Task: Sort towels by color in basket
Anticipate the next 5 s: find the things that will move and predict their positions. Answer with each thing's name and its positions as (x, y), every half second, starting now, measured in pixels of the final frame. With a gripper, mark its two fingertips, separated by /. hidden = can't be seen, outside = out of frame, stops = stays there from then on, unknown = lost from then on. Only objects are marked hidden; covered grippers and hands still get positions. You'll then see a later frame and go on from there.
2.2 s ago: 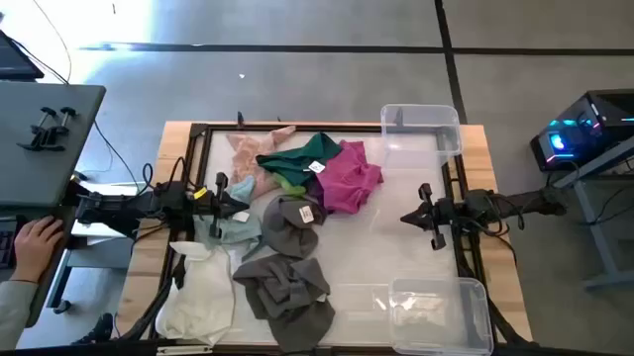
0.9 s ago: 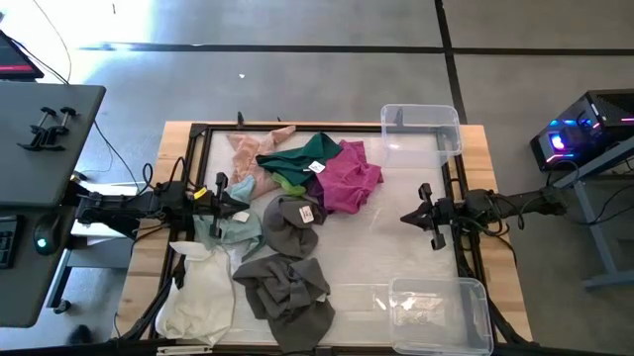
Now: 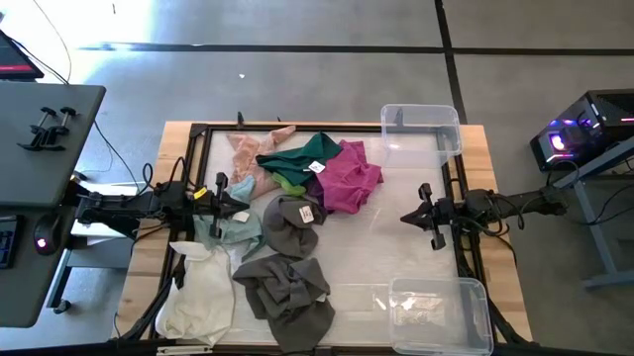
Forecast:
magenta towel: (349, 178) (349, 178) (349, 178) (349, 178) (349, 178) (349, 178) (349, 177) (343, 173) (317, 195) (321, 237) (339, 239)
robot's left gripper: (250, 207)/(250, 207) (250, 207)/(250, 207) (221, 196)/(221, 196) (272, 165)/(272, 165) (302, 168)/(305, 175) (327, 176)/(328, 193) (335, 180)/(338, 192) (339, 158)/(340, 158) (310, 148)/(310, 148) (323, 215)/(323, 215) (342, 206)/(342, 206)
robot's right gripper: (401, 220)/(401, 219) (401, 220)/(401, 219) (401, 220)/(401, 219) (401, 220)/(401, 219) (401, 220)/(401, 219) (401, 220)/(401, 219) (401, 220)/(401, 219) (401, 220)/(401, 219) (401, 220)/(401, 220) (401, 220)/(401, 219) (404, 206)/(404, 206)

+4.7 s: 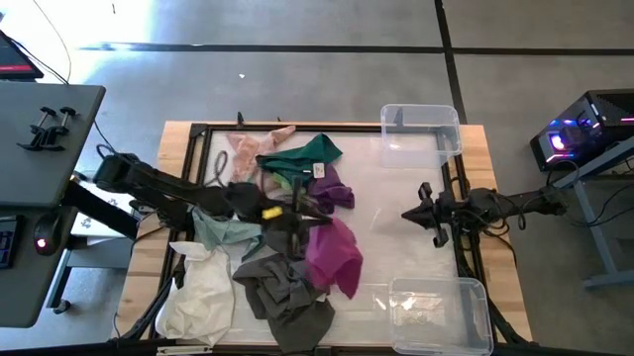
magenta towel: (333, 254) (343, 228) (343, 225) (352, 216) (361, 206) (371, 196) (418, 122) (418, 128) (417, 135) stops
robot's left gripper: (334, 220)/(334, 220) (341, 195)/(341, 195) (338, 194)/(338, 194) (330, 198)/(330, 200) (306, 179)/(308, 185) (311, 198)/(313, 203) stops
robot's right gripper: (402, 213)/(402, 213) (394, 208)/(394, 206) (360, 215)/(363, 199) (341, 215)/(344, 204) (347, 220)/(347, 220) (382, 179)/(382, 178) (432, 110)/(432, 110) (422, 111)/(422, 111) (416, 123)/(420, 119) (419, 128)/(427, 120) (375, 166)/(378, 156)

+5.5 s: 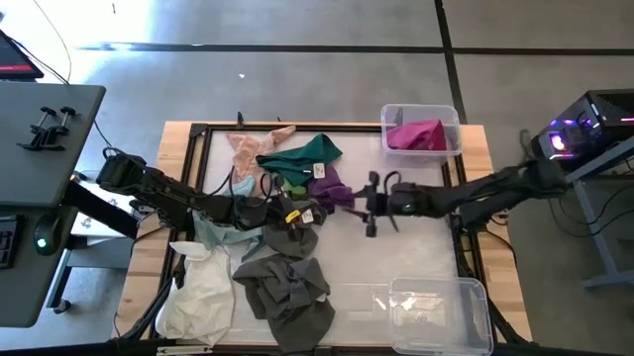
dark purple towel: (328, 189) (328, 189) (328, 189) (329, 189) (333, 188) (379, 172) (420, 129) (421, 128) (414, 134) stops
robot's right gripper: (342, 210)/(342, 198) (330, 214)/(331, 202) (334, 201)/(336, 189) (335, 196)/(339, 186) (343, 196)/(343, 194) (395, 171)/(396, 170) (452, 113)/(454, 112) (427, 125)/(428, 124) (418, 142)/(426, 135) (400, 127)/(408, 119) (358, 170)/(362, 157)

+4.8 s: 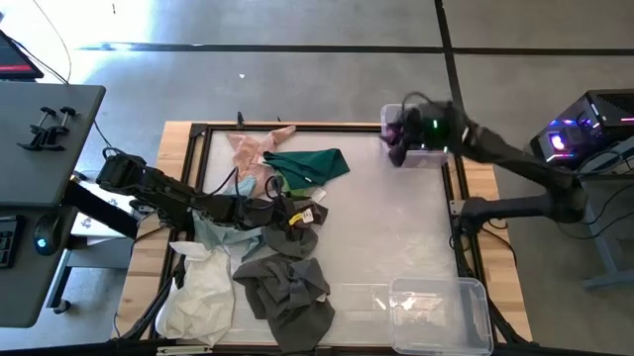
white towel: (197, 295) (197, 295) (197, 295) (197, 295) (197, 295) (196, 295) (203, 289) (253, 263) (286, 229) (287, 222) (286, 222)
robot's left gripper: (311, 199)/(313, 204) (281, 190)/(284, 194) (278, 229)/(279, 235) (224, 266)/(226, 268) (218, 294)/(228, 302) (208, 295)/(217, 305) (226, 288)/(226, 289) (267, 233)/(267, 233) (276, 195)/(276, 195) (278, 236)/(278, 236) (280, 235)/(283, 242)
robot's right gripper: (377, 139)/(384, 129) (339, 203)/(341, 189) (323, 217)/(324, 203) (323, 218)/(323, 204) (322, 219)/(320, 204) (323, 220)/(322, 206) (325, 231)/(323, 217) (326, 237)/(324, 223) (337, 242)/(338, 228) (331, 232)/(332, 219) (299, 237)/(299, 218)

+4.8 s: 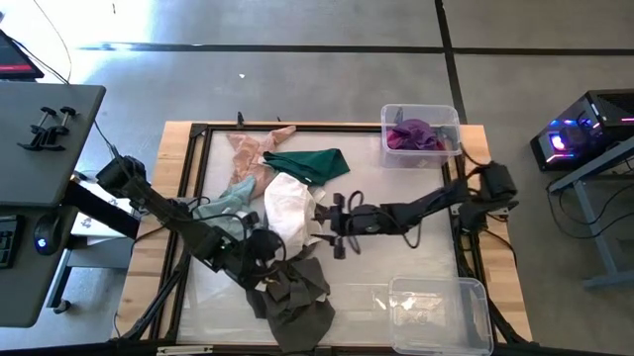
white towel: (287, 222) (285, 222) (285, 222) (283, 225) (285, 226) (331, 230) (374, 269) (418, 309) (433, 314) stops
robot's left gripper: (284, 239)/(285, 241) (271, 226)/(275, 237) (273, 222)/(279, 233) (263, 210)/(268, 222) (243, 198)/(250, 208) (250, 205)/(257, 215) (252, 201)/(259, 211) (252, 200)/(259, 210) stops
robot's right gripper: (310, 235)/(311, 221) (294, 227)/(294, 205) (287, 234)/(286, 214) (287, 228)/(288, 221) (289, 216)/(289, 215) (366, 230)/(366, 229) (426, 279)/(426, 279) (453, 322)/(453, 321) (437, 327)/(440, 325) (430, 329)/(440, 323) (430, 324)/(438, 317)

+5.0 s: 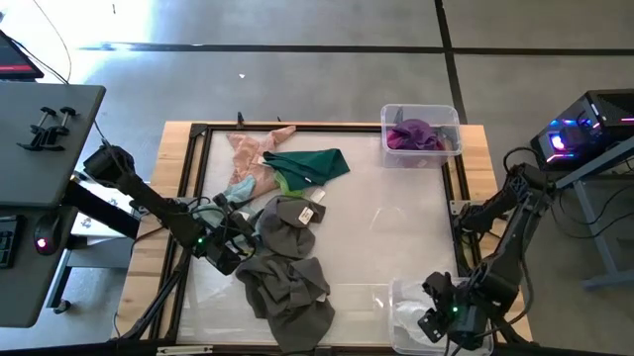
robot's left gripper: (256, 198)/(263, 208) (260, 202)/(267, 212) (260, 202)/(267, 212) (262, 203)/(269, 213) (271, 206)/(276, 218) (271, 197)/(279, 208) (271, 186)/(279, 194) (275, 179)/(282, 188) (279, 176)/(286, 185) (282, 186)/(287, 195) (295, 196)/(296, 197)
robot's right gripper: (430, 324)/(438, 317) (430, 313)/(430, 312) (427, 312)/(428, 312) (425, 305)/(429, 301) (373, 240)/(377, 233) (308, 214)/(312, 202) (300, 215)/(305, 206) (302, 233)/(306, 222) (302, 233)/(305, 222) (302, 232)/(305, 221) (307, 223)/(312, 211)

